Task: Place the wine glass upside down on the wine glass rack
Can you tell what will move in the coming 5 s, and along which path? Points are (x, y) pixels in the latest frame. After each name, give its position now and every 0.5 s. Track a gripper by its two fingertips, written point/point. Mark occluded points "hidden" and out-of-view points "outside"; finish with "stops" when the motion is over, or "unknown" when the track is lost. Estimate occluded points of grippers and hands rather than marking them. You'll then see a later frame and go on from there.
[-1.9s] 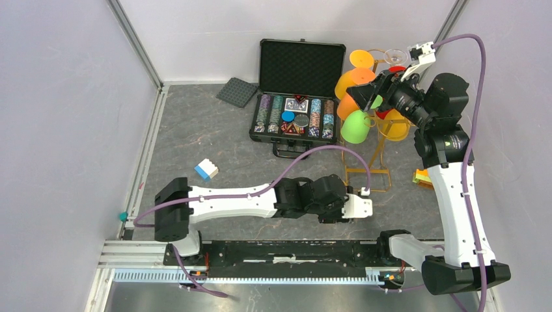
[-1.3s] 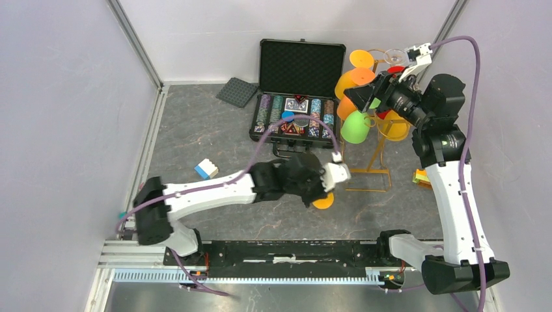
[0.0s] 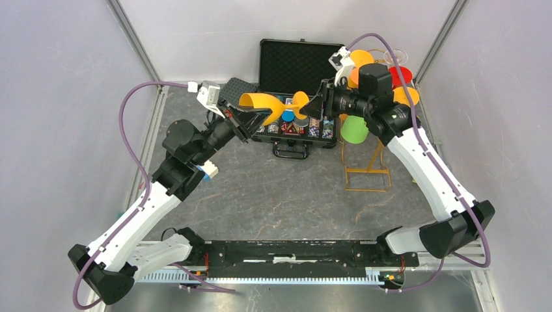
yellow-orange wine glass: (271, 106) (288, 92) (306, 79) (307, 93) (296, 125) (279, 167) (289, 160) (292, 158) (292, 157) (272, 159) (252, 161)
robot's left gripper: (271, 108)/(271, 108) (265, 110)/(279, 118) (272, 132)/(287, 139) (267, 143)/(283, 137) (265, 134)/(278, 123) (265, 133)/(278, 121) (269, 145)/(276, 134) (288, 145)/(291, 139) (296, 151)/(296, 151) (285, 160)/(285, 160) (261, 158)/(261, 158)
robot's right gripper: (302, 109)/(306, 108) (310, 103)/(310, 103) (341, 75)/(341, 75) (346, 79)/(346, 79) (322, 104)/(322, 104) (294, 146)/(294, 146) (299, 149)/(299, 149) (299, 149)/(299, 149) (301, 149)/(301, 149) (292, 166)/(293, 145) (264, 145)/(273, 113)

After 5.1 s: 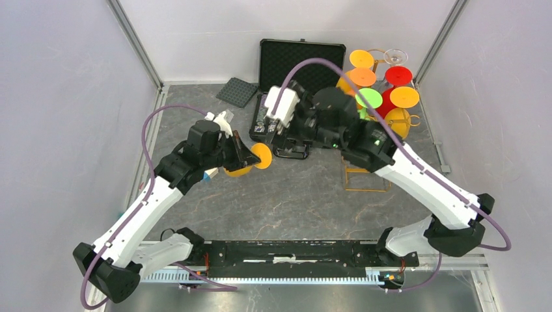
yellow-orange wine glass: (246, 161) (264, 161) (284, 160) (321, 145) (346, 137) (357, 134) (361, 134) (361, 134) (360, 138) stops
robot's left gripper: (259, 159)/(259, 159) (270, 157)/(270, 157) (291, 150)/(291, 150) (325, 136)/(325, 136) (352, 126)/(352, 126) (358, 121)/(358, 121) (364, 120)/(364, 120) (366, 120)/(366, 120) (367, 126)/(368, 124) (361, 135)/(369, 127) (334, 125)/(344, 118)
robot's right gripper: (268, 133)/(281, 101) (299, 97)/(322, 72) (324, 84)/(346, 73) (334, 79)/(358, 70) (340, 72)/(365, 64) (341, 72)/(366, 64) (341, 70)/(367, 62) (341, 71)/(366, 63) (341, 71)/(366, 63) stops

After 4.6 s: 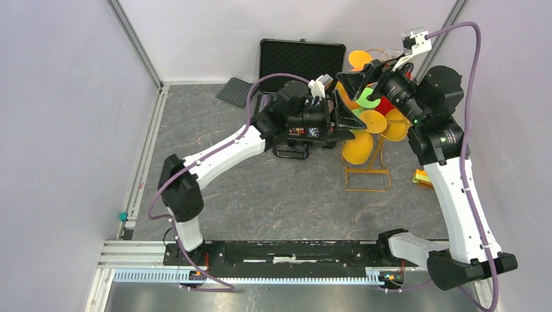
robot's left gripper: (356, 136)/(367, 127) (311, 119)/(321, 113) (237, 122)/(259, 122) (223, 146)/(247, 147) (221, 150)/(245, 151) (219, 153)/(243, 153) (216, 152)/(239, 150) (203, 154)/(226, 150) (195, 154)/(217, 149) (197, 150)/(219, 147) (200, 152)/(222, 151)
robot's right gripper: (340, 72)/(365, 65) (339, 75)/(364, 67) (337, 81)/(361, 73) (295, 105)/(313, 91) (285, 197)/(294, 173) (326, 205)/(345, 189) (342, 194)/(367, 186) (361, 187)/(384, 189) (369, 175)/(395, 180) (381, 174)/(406, 179) (381, 164)/(406, 168)

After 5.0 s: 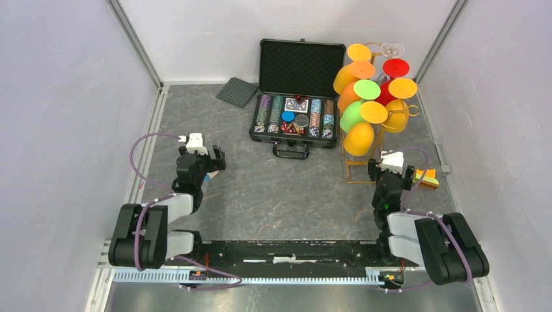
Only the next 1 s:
robot's right gripper: (381, 164)/(406, 168) (377, 155)/(402, 159) (376, 152)/(402, 155)

